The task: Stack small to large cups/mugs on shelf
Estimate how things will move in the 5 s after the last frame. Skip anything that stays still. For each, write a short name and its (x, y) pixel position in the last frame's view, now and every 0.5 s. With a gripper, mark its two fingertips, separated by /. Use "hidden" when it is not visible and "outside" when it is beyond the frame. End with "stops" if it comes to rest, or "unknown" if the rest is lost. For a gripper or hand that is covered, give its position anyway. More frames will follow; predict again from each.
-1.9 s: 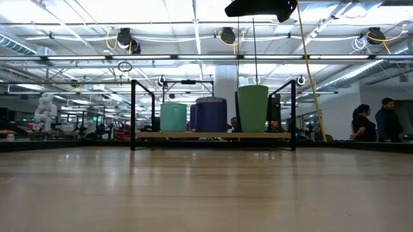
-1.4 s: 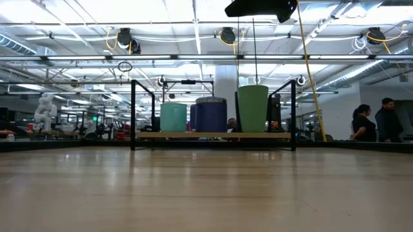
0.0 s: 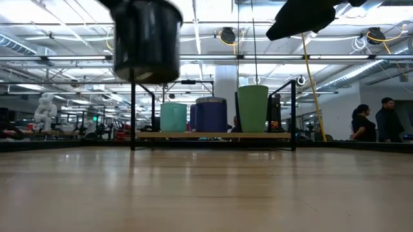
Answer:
dark navy enamel mug: (147, 41) (177, 31) (207, 22) (220, 30) (225, 61) (219, 92) (218, 99) (216, 106) (214, 113) stops
robot's left gripper: (120, 14)/(118, 14) outside outside (201, 15)/(200, 16) (209, 46)/(209, 46) (208, 77)/(208, 78) (205, 89)/(204, 90) (205, 97)/(204, 98) (204, 97)/(202, 98) (205, 97)/(202, 98) (206, 90)/(204, 91)
robot's right gripper: (278, 29)/(271, 41) (276, 31)/(270, 42) (275, 29)/(270, 41) (269, 28)/(267, 39) (264, 15)/(264, 25) (269, 12)/(268, 22) stops

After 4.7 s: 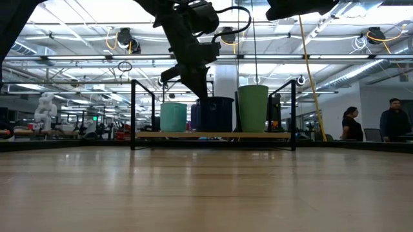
robot's left gripper: (205, 97)/(202, 98) (206, 81)/(204, 83) (200, 47)/(197, 49) (180, 22)/(177, 23) (153, 8)/(149, 7) (120, 33)/(115, 33) (111, 34)/(107, 34) (110, 38)/(106, 38) stops
robot's right gripper: (271, 11)/(269, 22) (270, 10)/(269, 21) (269, 7)/(268, 19) (269, 6)/(267, 18) (268, 4)/(268, 18) outside/(267, 15) outside outside outside outside outside

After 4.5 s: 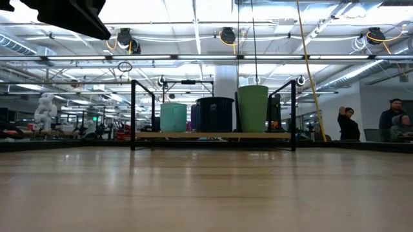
clear glass mug: hidden hidden hidden hidden hidden hidden (331, 23) (259, 4) (251, 2) (249, 1) (243, 0)

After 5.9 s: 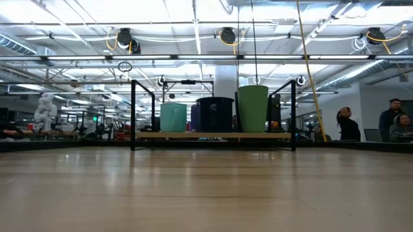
clear glass mug: (231, 0) (237, 17) (243, 34) (248, 52) (248, 52) (247, 52) (241, 44) (233, 35) (226, 25) (206, 46) (186, 66)
robot's left gripper: outside outside outside (232, 18)/(237, 21) (238, 27)/(239, 28) (239, 27)/(239, 27) (237, 24)/(238, 25) (237, 21)/(237, 21) outside (186, 6)/(187, 6) (168, 40)/(169, 40)
robot's right gripper: outside outside (251, 20)/(251, 20) (254, 32)/(254, 32) (254, 33)/(254, 33) (254, 33)/(254, 33) (252, 30)/(252, 30) (250, 22)/(254, 29) outside/(277, 5) (292, 3)/(292, 17) outside/(283, 2)

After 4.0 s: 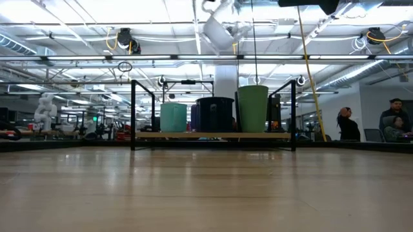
clear glass mug: (226, 25) (206, 46) (186, 66) (173, 84) (171, 98) (174, 110) (175, 116) (174, 117) (174, 117) stops
robot's left gripper: outside (186, 6)/(187, 6) (168, 40)/(169, 40) (164, 65)/(165, 65) (162, 78)/(163, 78) (170, 90)/(171, 91) (173, 97)/(174, 97) (168, 101)/(170, 101) (165, 101)/(168, 102) (160, 98)/(167, 101) (158, 72)/(169, 75)
robot's right gripper: outside/(277, 5) (292, 3)/(292, 17) outside/(283, 2) outside/(282, 4) outside/(280, 2) stops

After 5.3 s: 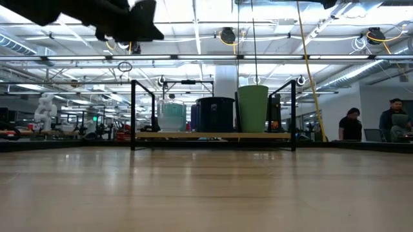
robot's left gripper: (155, 40)/(165, 39) (147, 15)/(150, 12) (136, 9)/(136, 9) (137, 25)/(137, 25) (123, 48)/(123, 48) (113, 56)/(113, 56) (106, 64)/(106, 64) (107, 64)/(107, 63) (108, 64)/(108, 64) (108, 63)/(108, 63) (109, 56)/(109, 56)
robot's right gripper: outside outside outside (270, 7)/(270, 7) (291, 21)/(291, 21) (306, 39)/(306, 39) (313, 48)/(313, 48) (326, 46)/(326, 46) (333, 38)/(333, 38) (344, 21)/(344, 21) (330, 38)/(330, 38)

